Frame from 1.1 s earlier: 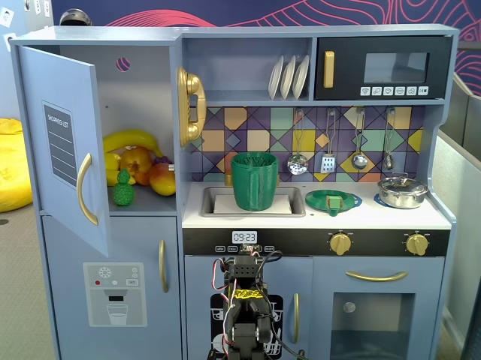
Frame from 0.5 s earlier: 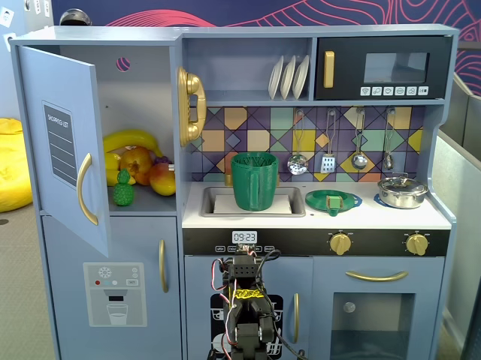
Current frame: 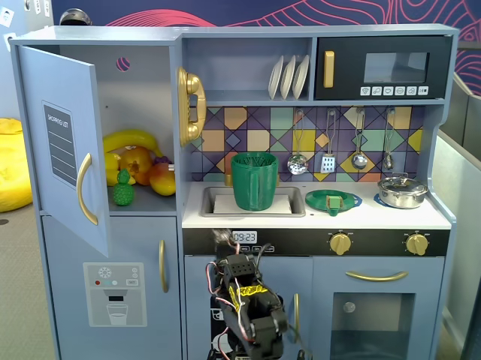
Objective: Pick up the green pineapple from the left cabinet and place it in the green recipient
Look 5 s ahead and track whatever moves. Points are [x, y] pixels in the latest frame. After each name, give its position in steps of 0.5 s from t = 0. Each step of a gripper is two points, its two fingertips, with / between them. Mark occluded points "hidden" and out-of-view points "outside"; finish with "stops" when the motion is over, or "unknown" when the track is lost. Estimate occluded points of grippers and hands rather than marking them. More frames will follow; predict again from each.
green toy pineapple: [123, 189] [123, 189] [123, 189] [123, 189] [123, 189] [123, 189] [123, 189] [121, 186] [119, 180] [148, 163] hidden
gripper: [229, 300]/[229, 300] [188, 227]/[172, 234] [161, 203]/[142, 210] [155, 195]/[133, 204] [149, 192]/[125, 201] [142, 190]/[119, 198] [137, 190]/[114, 199] [132, 189]/[124, 192] [127, 183]/[122, 187] [149, 160]/[144, 165] [230, 154]/[223, 156]

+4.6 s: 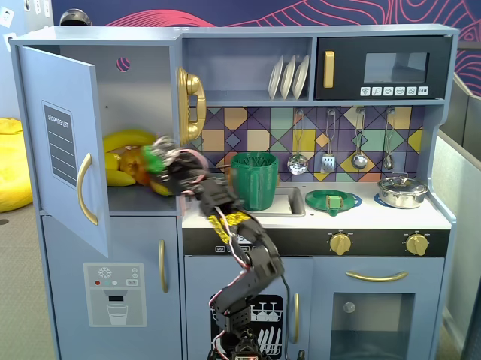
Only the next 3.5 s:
gripper: [164, 158]/[160, 163] [242, 153]/[236, 154] [265, 149]/[259, 150] [268, 140]/[259, 143] [267, 137]/[240, 140] [267, 184]/[239, 188] [263, 279]/[261, 279] [258, 328]/[258, 328]

